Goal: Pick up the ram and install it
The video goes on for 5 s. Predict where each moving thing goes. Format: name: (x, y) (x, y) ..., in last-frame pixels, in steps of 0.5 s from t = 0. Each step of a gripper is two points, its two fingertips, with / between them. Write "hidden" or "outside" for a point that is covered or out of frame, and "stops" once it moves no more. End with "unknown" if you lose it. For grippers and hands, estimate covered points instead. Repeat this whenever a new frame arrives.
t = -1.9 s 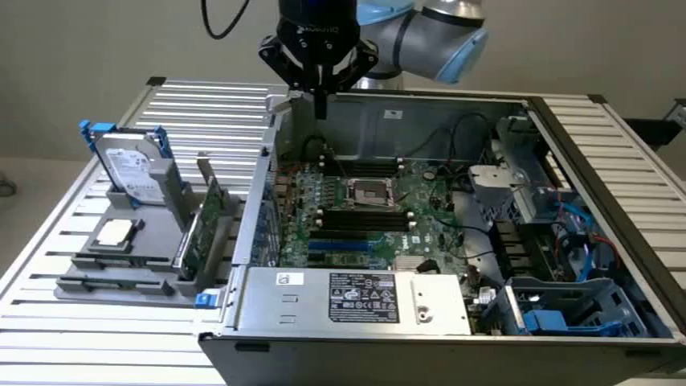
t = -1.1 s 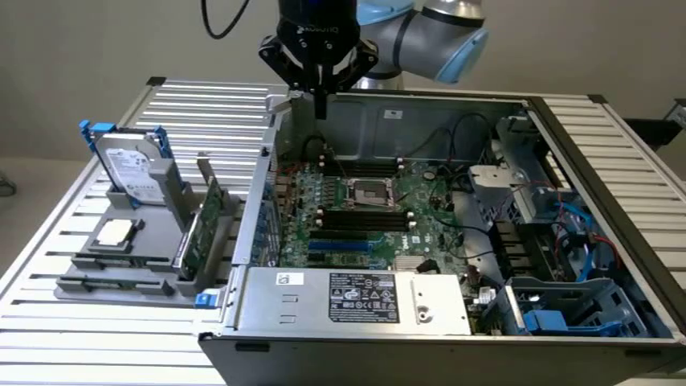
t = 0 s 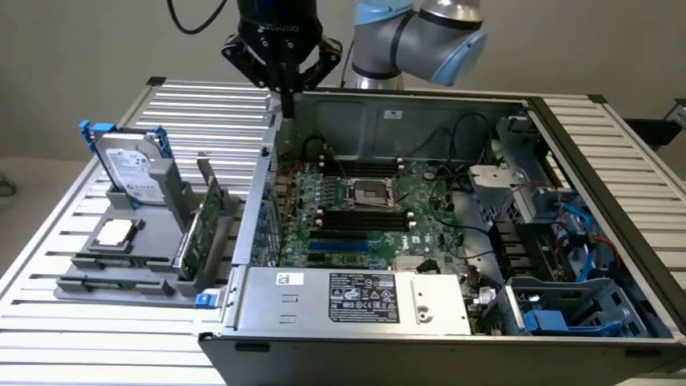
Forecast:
gripper: (290, 112)/(290, 112) (272, 112)/(272, 112) (254, 112)/(253, 112) (235, 113)/(235, 113) (216, 114)/(216, 114) (197, 116)/(196, 116) (177, 119)/(176, 119) (164, 125)/(163, 125) (156, 131)/(155, 131) (149, 135)/(149, 135) (144, 140)/(143, 139)

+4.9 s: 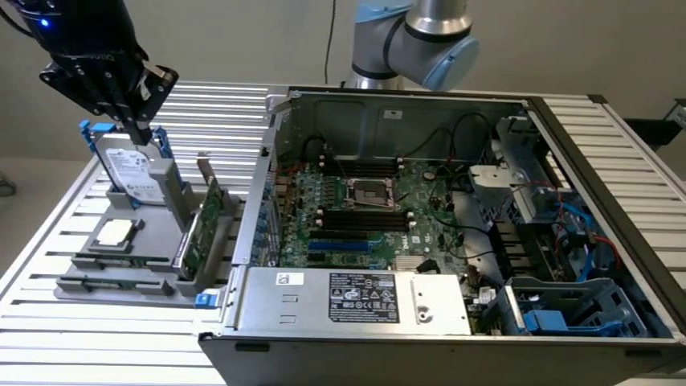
gripper: (145, 139)/(144, 139) (141, 143)/(140, 143) (139, 148)/(138, 148) (136, 151)/(135, 151) (132, 153)/(131, 153) (121, 157)/(120, 157) (108, 163)/(108, 163) (100, 173)/(100, 173) (97, 181)/(97, 181) (96, 183)/(95, 183) (92, 186)/(92, 186)

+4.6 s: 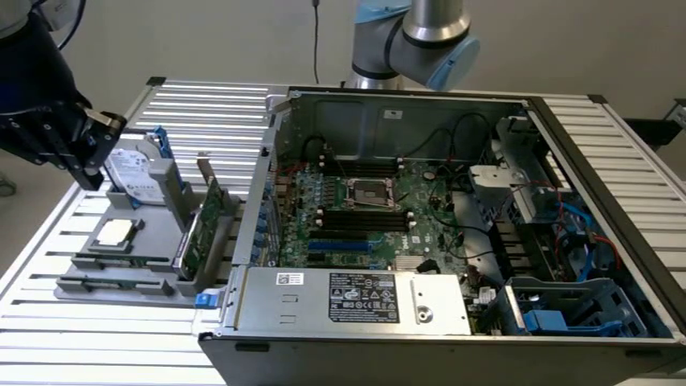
gripper: (95, 183)/(95, 183) (91, 187)/(91, 187) (86, 193)/(85, 193) (87, 196)/(87, 196) (87, 196)/(87, 196) (87, 196)/(87, 196) (87, 196)/(87, 196) (87, 196)/(87, 196) (88, 199)/(87, 199) (91, 199)/(84, 199) (101, 199)/(73, 199)

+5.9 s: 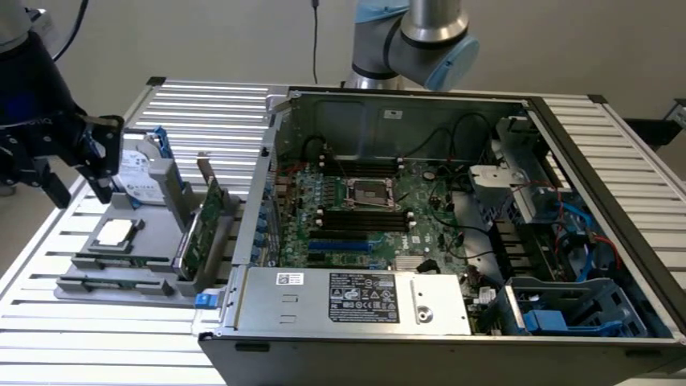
gripper: (106, 197)/(67, 202) (107, 196)/(68, 203) (109, 196)/(70, 205) (111, 196)/(72, 207) (113, 195)/(75, 209) (108, 199)/(86, 209) (110, 201)/(89, 211) (112, 203)/(92, 215) (113, 205)/(95, 218) (115, 208)/(98, 221) (116, 210)/(100, 224)

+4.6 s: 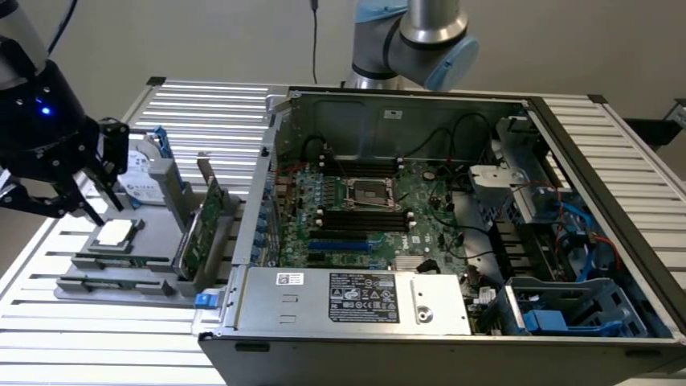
gripper: (115, 208)/(98, 221) (116, 210)/(101, 224) (116, 211)/(102, 226) (114, 212)/(102, 227) (111, 214)/(99, 229) (108, 216)/(98, 231) (107, 218)/(99, 234) (99, 224)/(91, 239) (90, 232)/(81, 248) (85, 247)/(76, 263) (86, 256)/(77, 272)

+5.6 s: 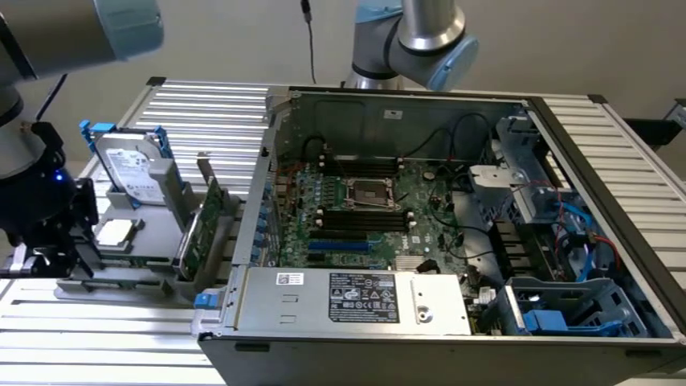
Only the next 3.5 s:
gripper: (92, 261)/(84, 277) (105, 265)/(98, 281) (112, 269)/(105, 285) (115, 272)/(109, 288) (118, 274)/(112, 290) stops

